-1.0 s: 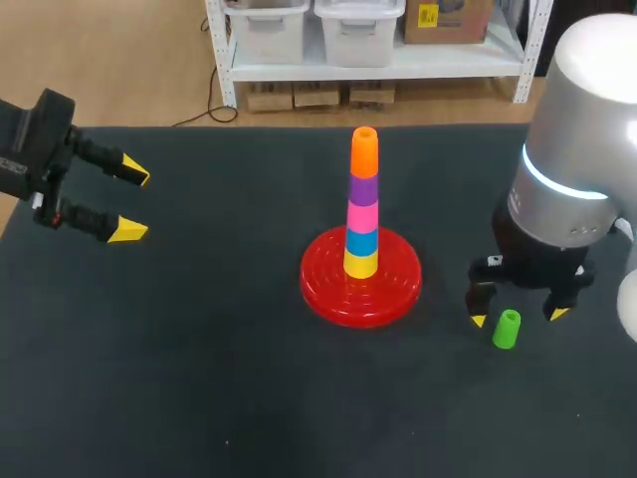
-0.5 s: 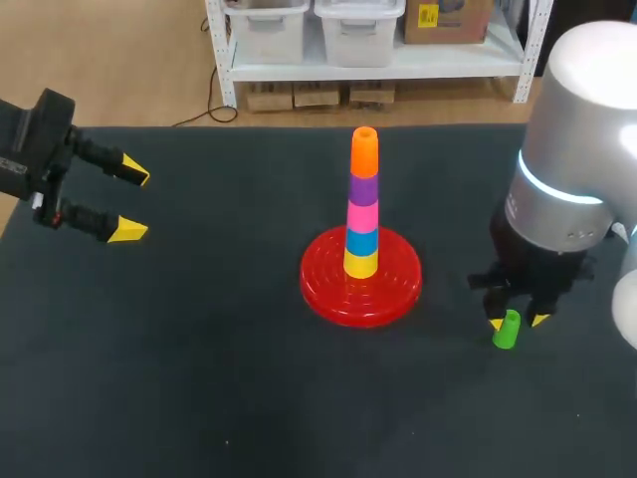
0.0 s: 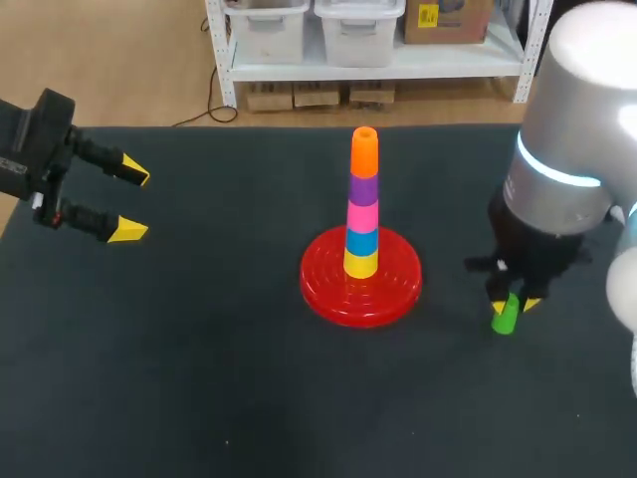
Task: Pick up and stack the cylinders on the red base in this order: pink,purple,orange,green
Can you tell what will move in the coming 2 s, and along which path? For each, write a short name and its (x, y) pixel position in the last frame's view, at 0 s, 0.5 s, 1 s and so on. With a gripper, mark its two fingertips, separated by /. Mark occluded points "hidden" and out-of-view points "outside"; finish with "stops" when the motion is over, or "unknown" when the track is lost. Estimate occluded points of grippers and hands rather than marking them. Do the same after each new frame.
green cylinder: (506, 314) (457, 189) (406, 116) (378, 114) (370, 112)
robot's right gripper: (503, 310)/(520, 308) (477, 176)/(497, 174) (394, 105)/(415, 101) (370, 105)/(391, 101) (363, 103)/(383, 100)

